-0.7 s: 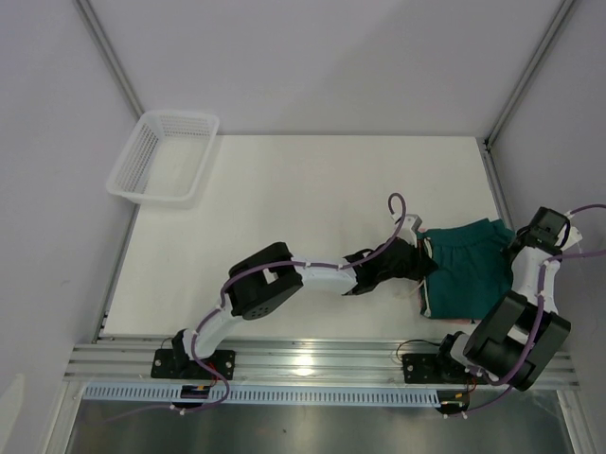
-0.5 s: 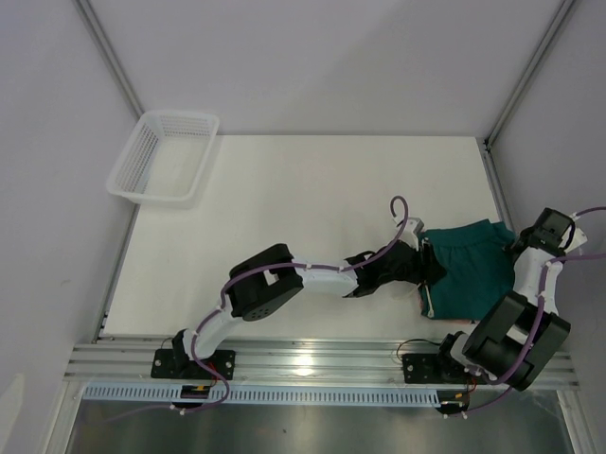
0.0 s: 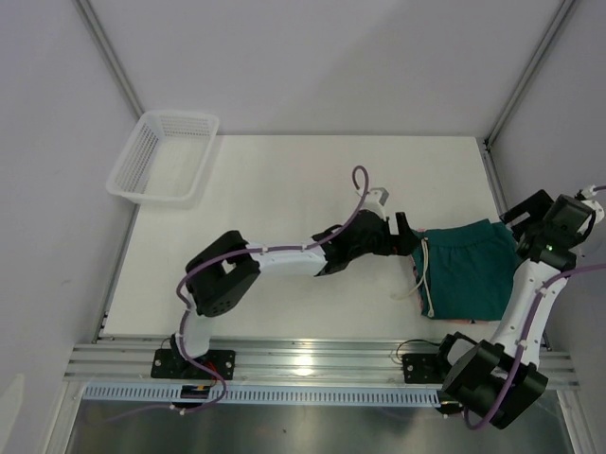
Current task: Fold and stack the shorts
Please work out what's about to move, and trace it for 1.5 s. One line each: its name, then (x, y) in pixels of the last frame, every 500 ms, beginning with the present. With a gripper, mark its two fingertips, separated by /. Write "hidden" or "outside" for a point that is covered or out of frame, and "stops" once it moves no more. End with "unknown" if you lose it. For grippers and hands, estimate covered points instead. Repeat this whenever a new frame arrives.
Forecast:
robot's left gripper: (392, 240)/(419, 242) (319, 220)/(347, 218) (242, 243)/(272, 242) (231, 259)/(261, 261)
robot's right gripper: (510, 215)/(533, 242) (423, 201)/(452, 209) (362, 246)/(391, 236) (362, 253)/(390, 244)

